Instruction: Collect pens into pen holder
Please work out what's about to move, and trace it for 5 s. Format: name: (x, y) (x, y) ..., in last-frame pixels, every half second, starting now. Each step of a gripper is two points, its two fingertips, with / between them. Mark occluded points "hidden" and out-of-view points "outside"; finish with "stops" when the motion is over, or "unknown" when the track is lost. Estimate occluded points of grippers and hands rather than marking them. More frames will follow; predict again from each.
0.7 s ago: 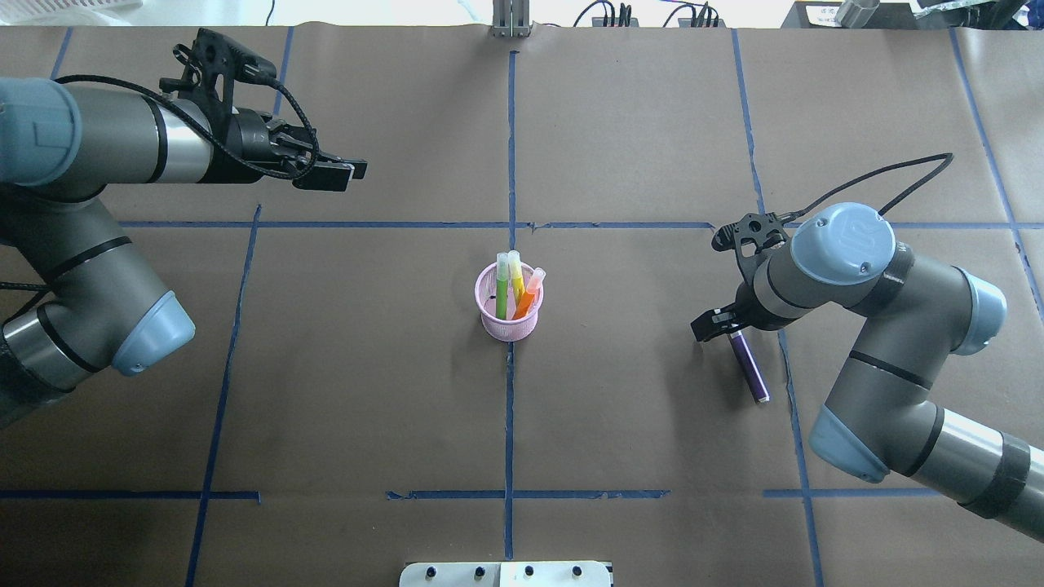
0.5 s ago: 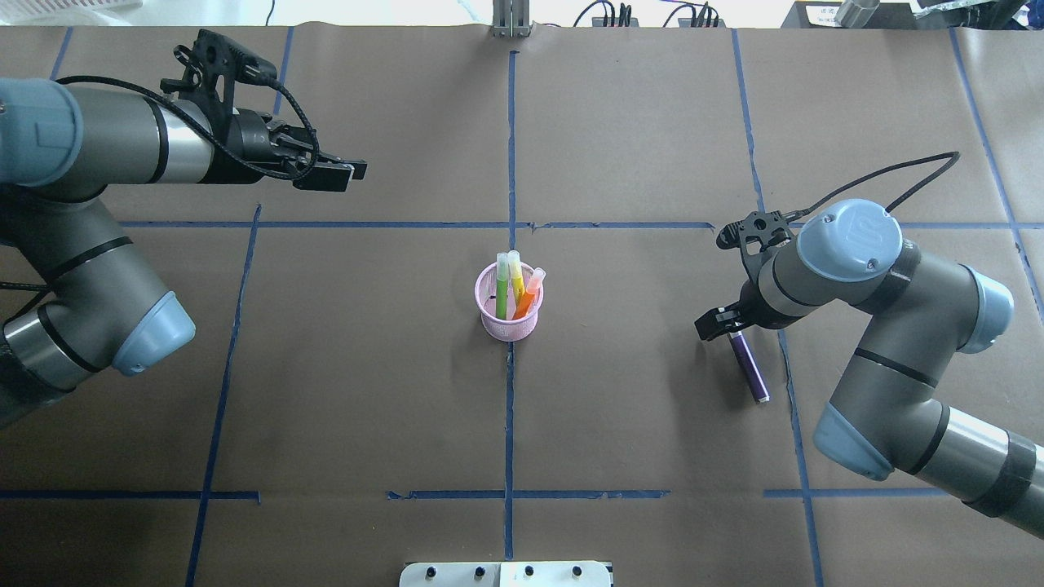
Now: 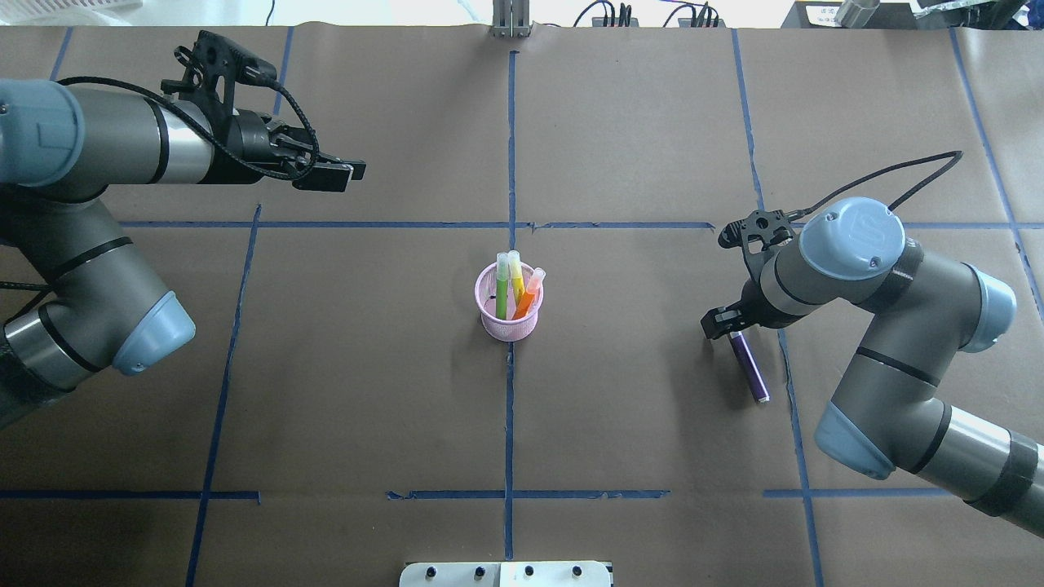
purple highlighter pen: (747, 362) (747, 362) (746, 353) (731, 320) (694, 260) (608, 247) (538, 238) (508, 242) (489, 257) (492, 275) (493, 291)
robot's left gripper: (317, 140)/(363, 170) (316, 139)/(362, 170) (316, 139)/(362, 169) (303, 145)/(349, 175) (216, 133)/(264, 155) (88, 109)/(140, 141) (17, 130)/(73, 161) outside/(44, 171) stops
robot's right gripper: (715, 333)/(757, 320) (721, 332)/(749, 324) (728, 328)/(737, 325) (708, 277)/(718, 275) (655, 192)/(667, 190) (578, 181)/(590, 178) (529, 208)/(541, 204) (484, 212)/(496, 208) (476, 227)/(487, 223) (481, 254)/(493, 248) (461, 264)/(501, 243)

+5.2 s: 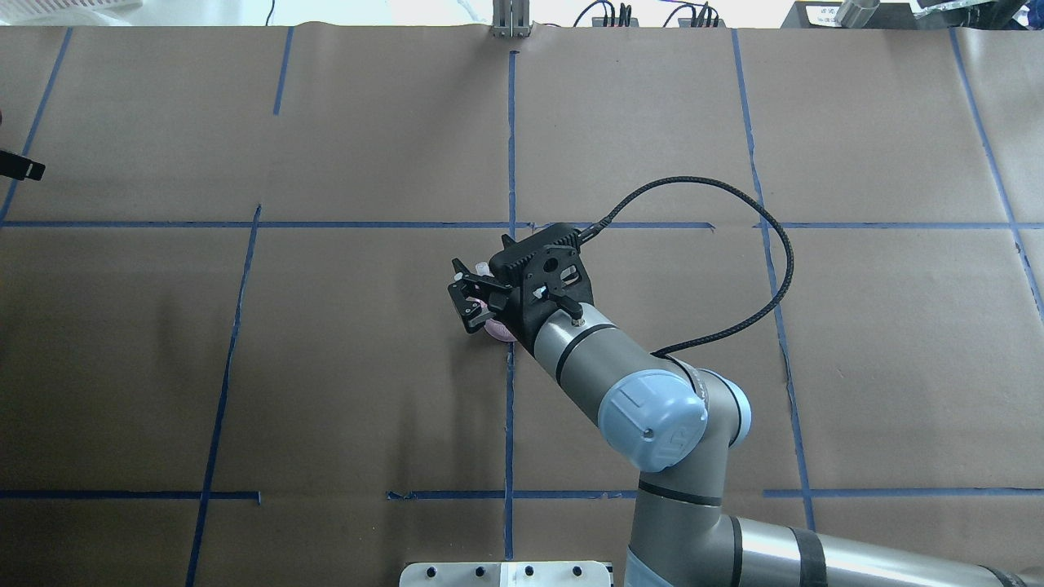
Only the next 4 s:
robot's left gripper: outside/(40, 172) outside/(23, 170) outside outside outside outside stops
robot's right gripper: (456, 254)/(508, 226) (570, 209)/(631, 181) (812, 169)/(874, 159) (1015, 174)/outside outside outside outside outside outside

